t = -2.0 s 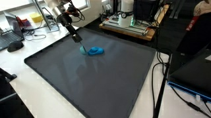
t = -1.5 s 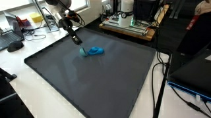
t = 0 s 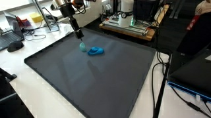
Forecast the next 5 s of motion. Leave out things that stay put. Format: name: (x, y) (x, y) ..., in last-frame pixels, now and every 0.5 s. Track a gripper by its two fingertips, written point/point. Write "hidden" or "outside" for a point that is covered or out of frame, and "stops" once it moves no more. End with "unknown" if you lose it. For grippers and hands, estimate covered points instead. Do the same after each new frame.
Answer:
teal scoop with black handle: (81, 43) (87, 39) (91, 39) (94, 39) (98, 39) (99, 30) (96, 27) (92, 42) (91, 44) (90, 46) (89, 46)
gripper: (79, 35)/(80, 36) (84, 31)/(87, 32) (91, 29)/(94, 31) (93, 29)/(96, 31) (97, 31)/(101, 32) (98, 22)/(100, 21) (93, 20)/(93, 19) (90, 35)/(89, 36) (88, 38)/(87, 41) (87, 39)/(85, 42) (86, 40)/(84, 43)

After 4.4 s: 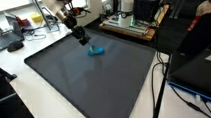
teal scoop with black handle: (90, 46) (90, 46) (89, 46) (89, 46) (89, 46) (89, 44) (89, 42) (88, 41) (87, 41) (88, 42) (89, 43)
gripper: (87, 39)/(86, 42) (87, 40)/(84, 43) (86, 40)/(84, 43) (86, 40)/(84, 43) (86, 39)/(84, 42) (87, 37)/(87, 40) (86, 34)/(87, 37) (85, 33)/(87, 36) (85, 33)/(87, 37) (85, 33)/(88, 37) (87, 35)/(91, 40)

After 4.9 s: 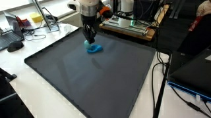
teal scoop with black handle: (89, 43) (89, 43) (92, 43) (93, 43) (93, 41) (94, 40) (92, 38) (88, 34) (87, 34) (85, 37) (81, 42)
gripper: (87, 34)/(90, 39) (89, 36)/(92, 42) (94, 37)/(97, 43) (97, 39)/(99, 45) (98, 40)/(101, 46) (94, 34)/(98, 40) (88, 31)/(93, 35) (82, 27)/(87, 29) (82, 26)/(86, 27) (78, 33)/(82, 33) (74, 38)/(77, 37)

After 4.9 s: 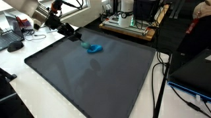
teal scoop with black handle: (81, 42) (80, 43) (80, 44) (78, 44) (75, 40) (78, 38) (84, 37) (87, 35) (90, 34) (90, 33) (88, 34)
gripper: (75, 38)/(78, 37) (74, 40)/(76, 39) (76, 42)/(77, 39) (72, 41)/(74, 38) (68, 36)/(71, 33) (73, 33)/(76, 32) (80, 31)/(84, 30) (85, 29)/(88, 28) (88, 28)/(91, 28) stops

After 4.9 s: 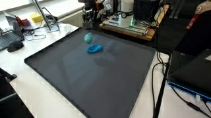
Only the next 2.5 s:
teal scoop with black handle: (88, 33) (90, 35) (95, 41) (96, 43) (95, 33) (99, 14)
gripper: (88, 28)/(92, 27) (90, 29)/(94, 29) (96, 35)/(100, 36) (94, 37)/(99, 38) (93, 27)/(98, 28) (95, 2)/(100, 1)

